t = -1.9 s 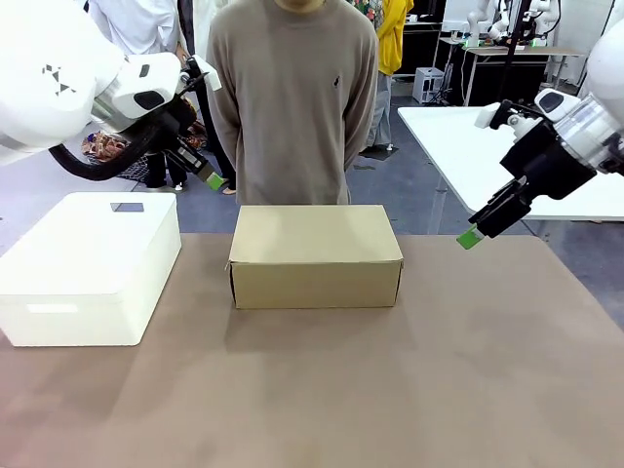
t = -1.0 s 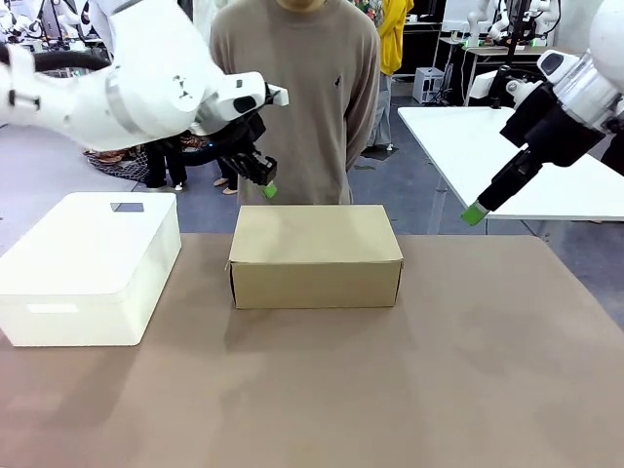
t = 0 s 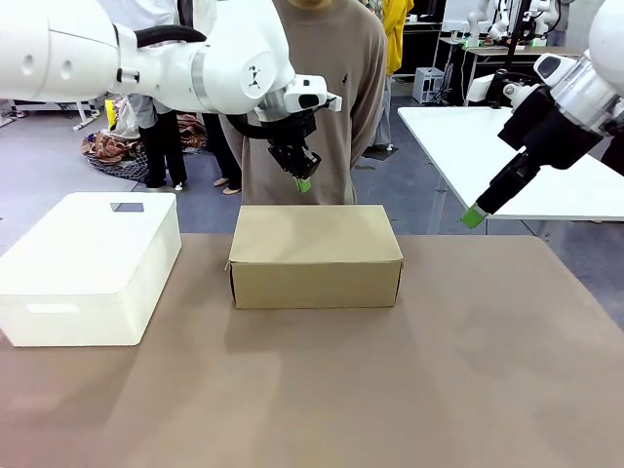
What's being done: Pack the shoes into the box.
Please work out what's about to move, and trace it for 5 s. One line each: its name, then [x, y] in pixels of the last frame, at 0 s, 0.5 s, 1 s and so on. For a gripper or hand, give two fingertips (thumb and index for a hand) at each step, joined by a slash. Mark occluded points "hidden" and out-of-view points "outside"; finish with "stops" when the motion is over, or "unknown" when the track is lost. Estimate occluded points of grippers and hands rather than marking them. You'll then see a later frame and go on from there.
robot's left gripper: [306, 189]/[306, 189] [310, 200]/[310, 200] [308, 214]/[308, 214] [308, 213]/[308, 213] [307, 196]/[307, 196] [308, 201]/[308, 201] [308, 200]/[308, 200] [299, 205]/[296, 203] [271, 209]/[251, 198] [235, 203]/[205, 183] [224, 198]/[198, 175]

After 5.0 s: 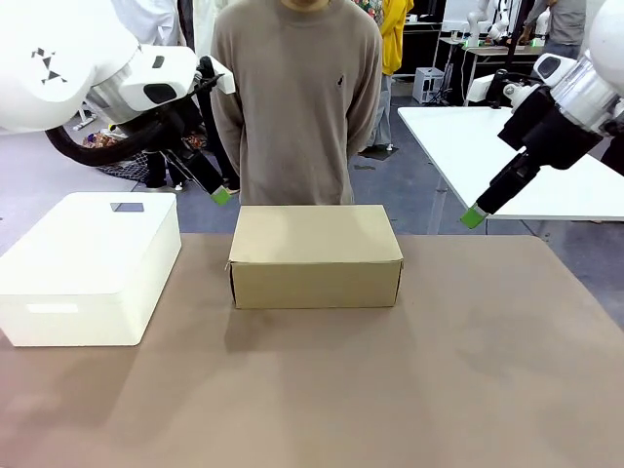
brown cardboard shoe box: [316, 256] [316, 256] [316, 256] [316, 256] [316, 256] [323, 242] [373, 202] [470, 158] [506, 164] [510, 168] [509, 169]
hand on the left: outside outside outside [231, 214]/[227, 228] [227, 215]/[222, 242] [242, 209]/[236, 244] [308, 175]/[307, 210] [450, 150]/[462, 183] [503, 162]/[517, 189] [438, 189]/[446, 209] [350, 216]/[349, 231]
hand on the right: outside outside outside [388, 209]/[395, 227] [402, 210]/[410, 240] [394, 203]/[405, 233] [414, 161]/[426, 186] [451, 121]/[461, 135] [471, 124]/[477, 136] outside outside

